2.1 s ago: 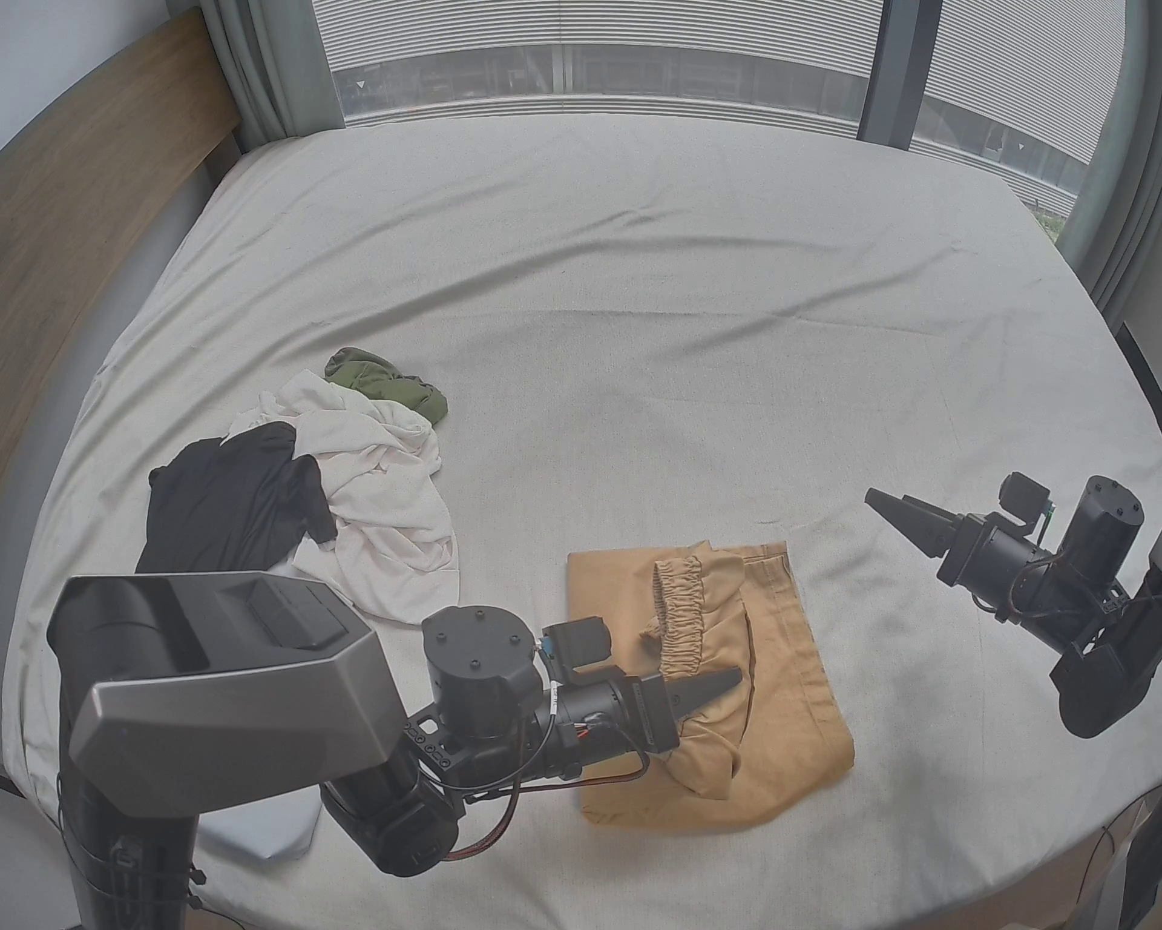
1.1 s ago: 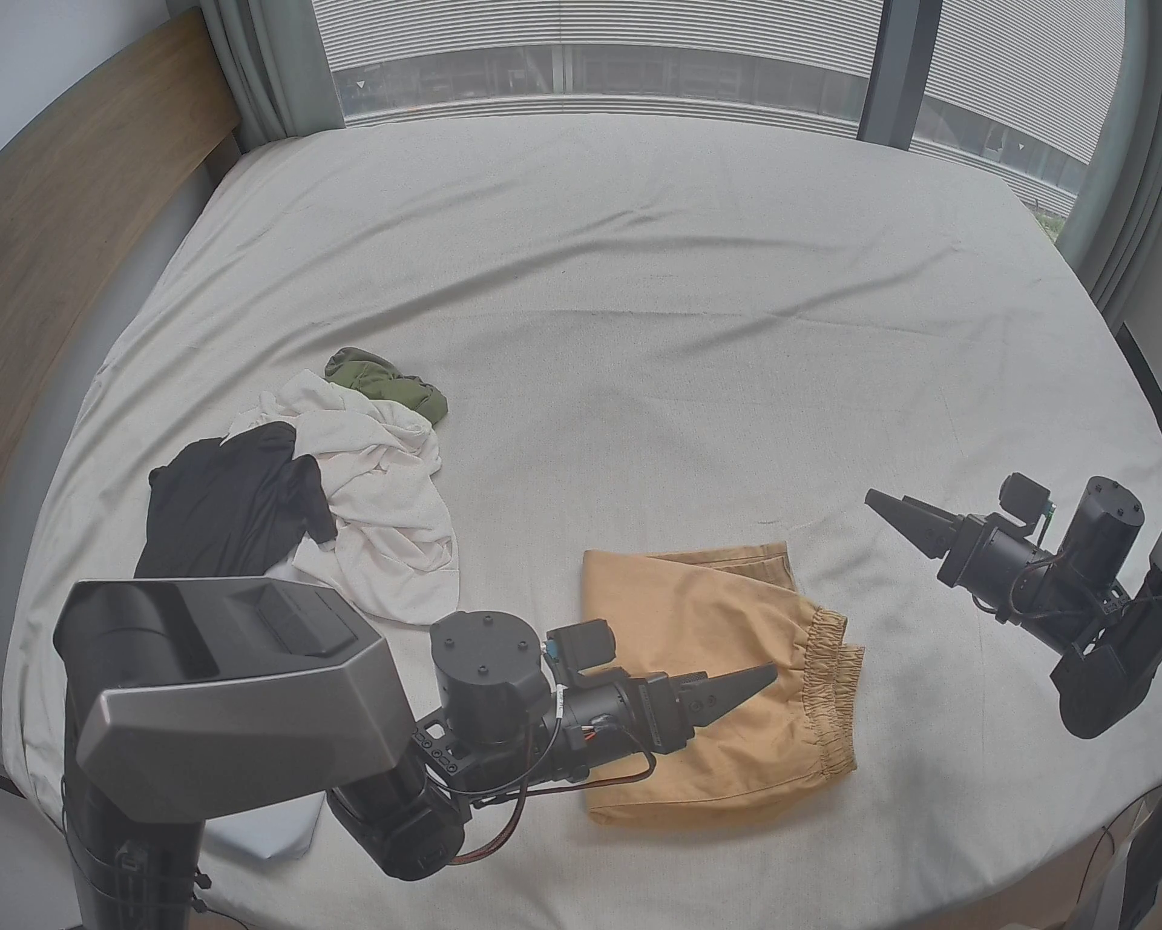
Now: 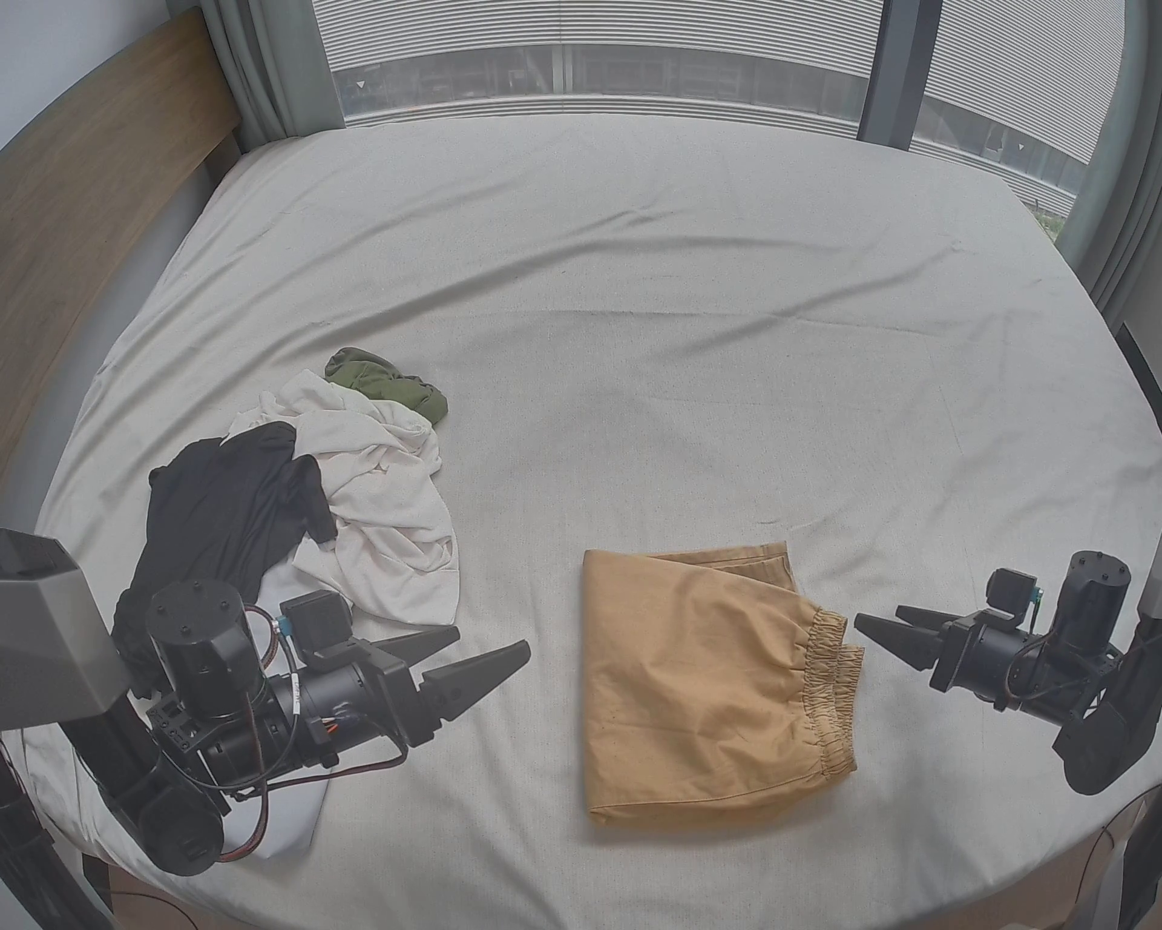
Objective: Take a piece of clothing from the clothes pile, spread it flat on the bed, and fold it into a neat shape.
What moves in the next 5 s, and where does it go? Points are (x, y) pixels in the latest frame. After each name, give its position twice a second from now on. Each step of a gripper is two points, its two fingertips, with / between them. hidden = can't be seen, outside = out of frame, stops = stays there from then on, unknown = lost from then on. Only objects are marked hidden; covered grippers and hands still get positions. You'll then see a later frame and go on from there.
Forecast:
tan trousers: (710, 687) (710, 687) (710, 687) (710, 687) (710, 687) (707, 687) (705, 683) (708, 664) (715, 629) (722, 571) (721, 500)
robot's left gripper: (454, 632)/(521, 651) (449, 640)/(517, 660) (438, 644)/(505, 667) (435, 644)/(503, 666) (433, 648)/(501, 672) (423, 643)/(490, 665) (414, 634)/(481, 654) (414, 630)/(480, 650) (395, 610)/(461, 630) stops
robot's right gripper: (859, 620)/(900, 611) (839, 694)/(884, 679) (816, 747)/(864, 728) (780, 763)/(828, 747) (758, 747)/(805, 735) (773, 744)/(782, 741) (770, 728)/(779, 724) (778, 685)/(786, 679) (777, 620)/(784, 615) (786, 525)/(791, 523) (784, 439)/(789, 440)

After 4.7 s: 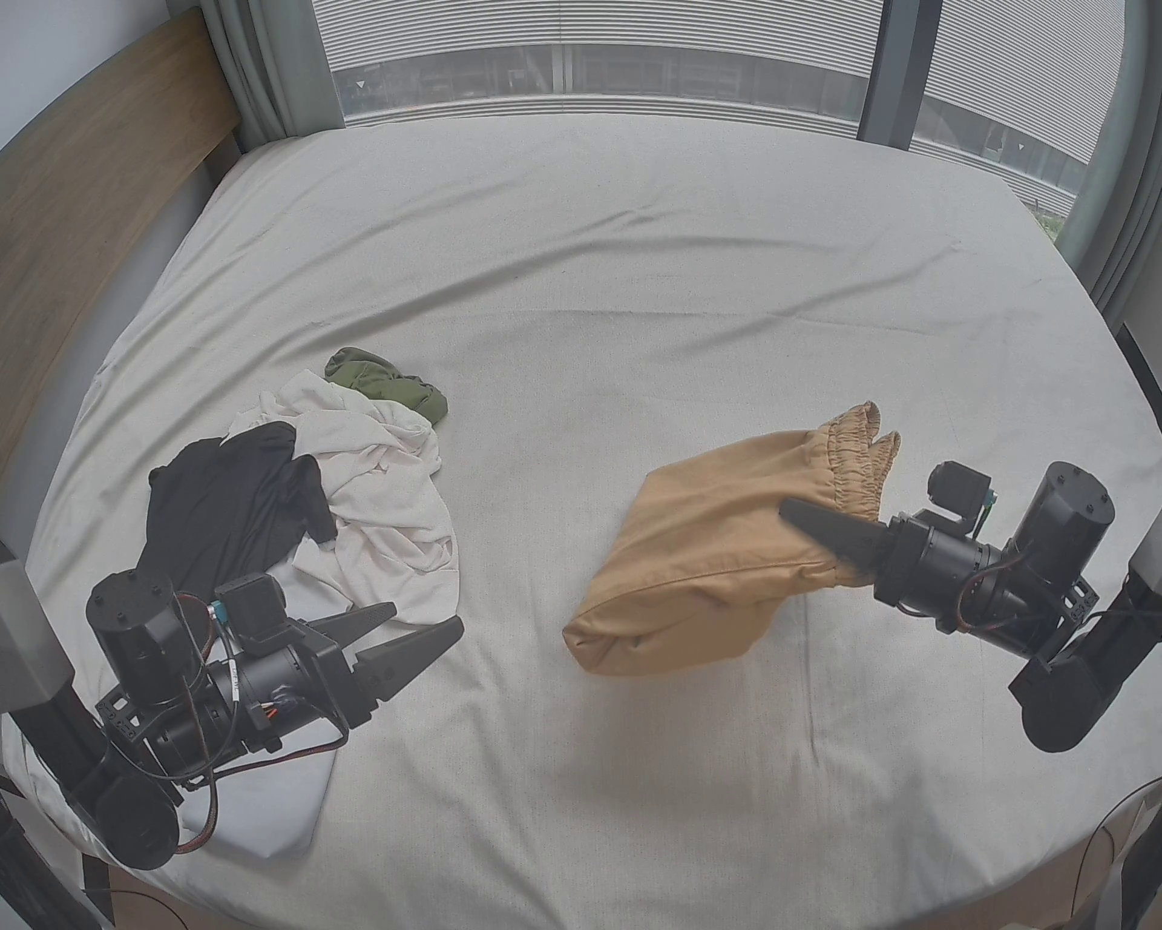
tan trousers: (724, 545) (719, 470) (699, 394) (685, 364) (680, 394) (675, 425) (678, 433) stops
robot's left gripper: (392, 606)/(456, 625) (394, 609)/(458, 628) (398, 614)/(461, 633) (400, 618)/(462, 637) (401, 621)/(462, 640) (401, 619)/(462, 638) (401, 618)/(462, 637) (400, 616)/(461, 635) (408, 598)/(456, 612) (344, 656)/(336, 752) (241, 785)/(244, 922)
robot's right gripper: (787, 489)/(792, 488) (774, 408)/(779, 412) (753, 320)/(759, 327) (734, 288)/(741, 294) (718, 359)/(726, 364) (726, 437)/(734, 441) (727, 452)/(741, 458) (736, 466)/(773, 477) (825, 479)/(860, 483) (924, 525)/(940, 500) (1020, 625)/(1019, 565)

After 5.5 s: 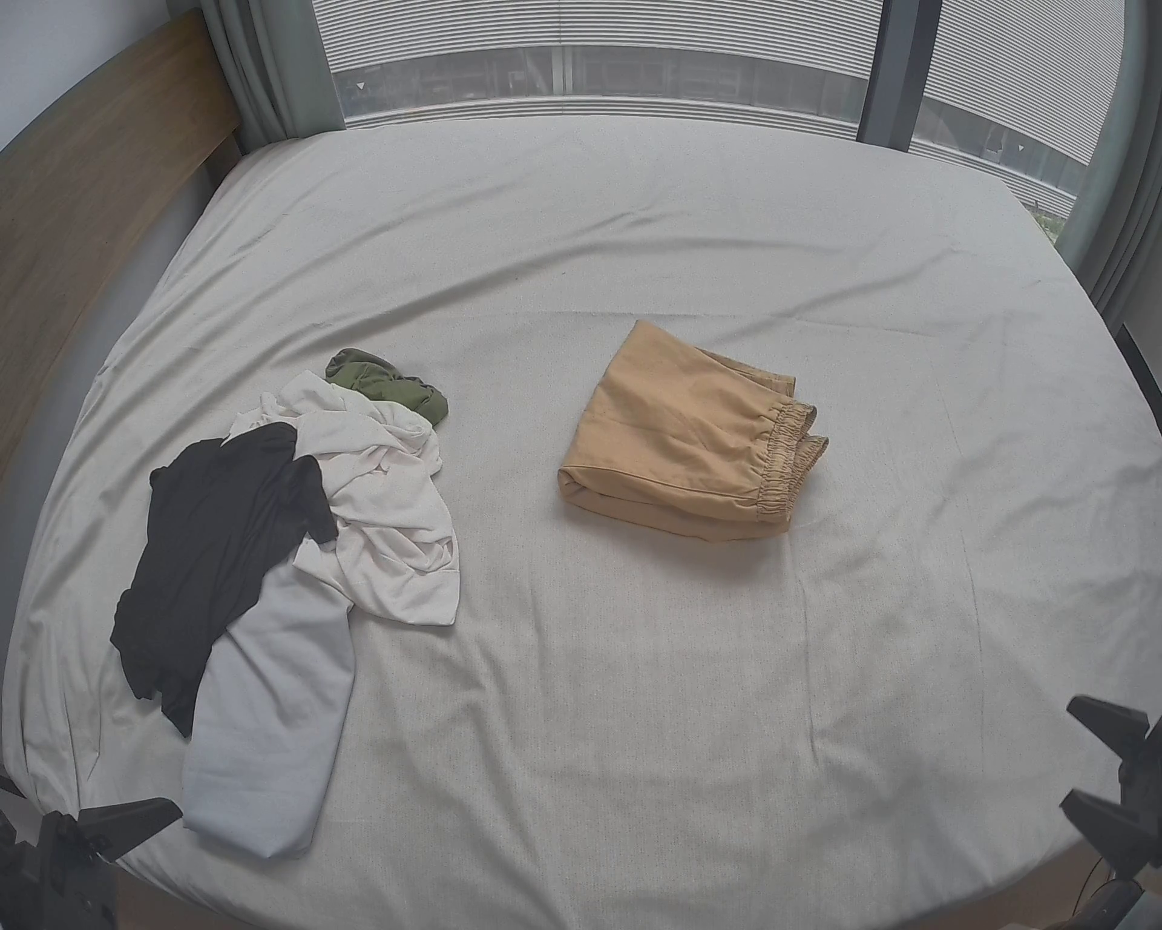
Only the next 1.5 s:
robot's left gripper: (168, 805)/outside (131, 806)/(180, 911) (92, 787)/(171, 866) (51, 776)/(134, 825)
robot's right gripper: (1072, 802)/(1080, 711) (1094, 765)/(1148, 720) (1121, 747)/outside (1100, 772)/(1160, 731)

